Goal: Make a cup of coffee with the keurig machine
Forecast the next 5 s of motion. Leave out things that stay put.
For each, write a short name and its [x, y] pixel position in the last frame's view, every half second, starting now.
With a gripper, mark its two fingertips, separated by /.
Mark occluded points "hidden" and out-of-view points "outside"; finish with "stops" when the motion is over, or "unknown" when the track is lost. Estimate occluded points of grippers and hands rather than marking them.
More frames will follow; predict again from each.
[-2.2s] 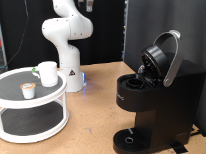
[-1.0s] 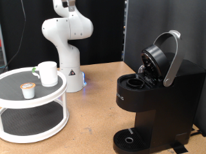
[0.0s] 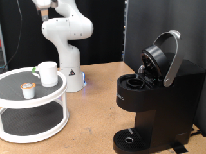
gripper: [47, 19]/[44, 14] [40, 22]/[37, 18] [28, 32]/[28, 26] [26, 39]/[26, 32] [27, 40]/[25, 33] [29, 51]/[26, 44] [29, 63]/[26, 55] [29, 73]/[25, 64] [28, 83]/[25, 74] [29, 87]/[26, 78] [31, 93]/[27, 83]

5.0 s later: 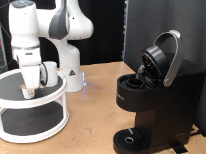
white coffee pod with orange rim: [28, 90] [28, 91] [29, 82] [32, 73] [43, 66] [59, 60] [75, 59] [93, 59] [102, 60] [113, 62] [124, 60]
gripper: [31, 93]/[27, 83] [31, 94]/[28, 85] [30, 92]/[28, 87] [31, 80]/[29, 75] [32, 71]/[30, 66] [51, 63]/[50, 60] [60, 58]/[59, 56] [84, 59]/[83, 56] [98, 59]/[95, 56] [106, 60]/[101, 56] [120, 62]/[114, 58]

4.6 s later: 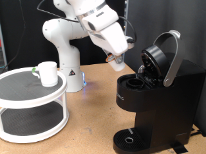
white coffee pod with orange rim: [116, 62] [126, 60] [127, 61] [128, 64] [131, 68] [136, 71] [137, 72] [135, 72] [133, 73] [131, 74] [131, 76]
gripper: [109, 60]/[104, 57] [123, 61]/[116, 58] [130, 60]/[123, 56] [130, 61]/[122, 58] [132, 64]/[124, 61] [136, 71]/[129, 66] [142, 73]/[134, 68] [141, 73]/[133, 69] [139, 73]/[131, 68] [136, 74]/[128, 69] [135, 75]/[127, 70]

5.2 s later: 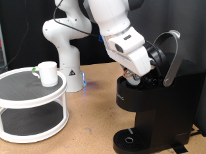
white coffee pod with orange rim: [132, 77] [134, 80] [134, 80] [134, 80] [134, 80] [134, 80] [135, 81] [135, 83] stops
gripper: [135, 77]/[127, 71] [136, 79]/[129, 74] [138, 82]/[131, 77] [139, 86]/[128, 77] [141, 82]/[127, 74] [138, 70]/[123, 62] [136, 74]/[121, 65] [138, 77]/[124, 69] [139, 72]/[124, 65] [130, 67]/[116, 61] [128, 53]/[116, 49]

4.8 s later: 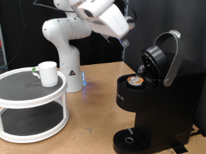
black Keurig lid with silver handle: [162, 59] [162, 59] [162, 59] [162, 59] [162, 59] [162, 59] [162, 59] [162, 59] [162, 59] [160, 59] [156, 60]
gripper: [131, 63]/[118, 57] [122, 39]/[111, 36] [118, 32]/[108, 29] [132, 27]/[122, 25] [155, 27]/[141, 24] [169, 28]/[153, 24] [175, 26]/[165, 24] [175, 26]/[174, 25] [178, 26]/[178, 26] [180, 31]/[180, 31] [179, 31]/[179, 31]

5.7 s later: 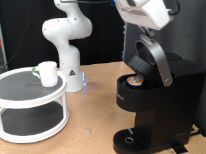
black Keurig lid with silver handle: [151, 62] [147, 68] [144, 73] [144, 76] stops
gripper: [162, 32]/[162, 32] [144, 39]/[144, 39] [132, 49]/[132, 49] [121, 66]/[121, 66] [119, 74]/[119, 74] [123, 71]/[123, 71] [128, 46]/[128, 46] [116, 48]/[116, 48] [103, 42]/[103, 42] [95, 41]/[95, 41] [93, 41]/[93, 41]

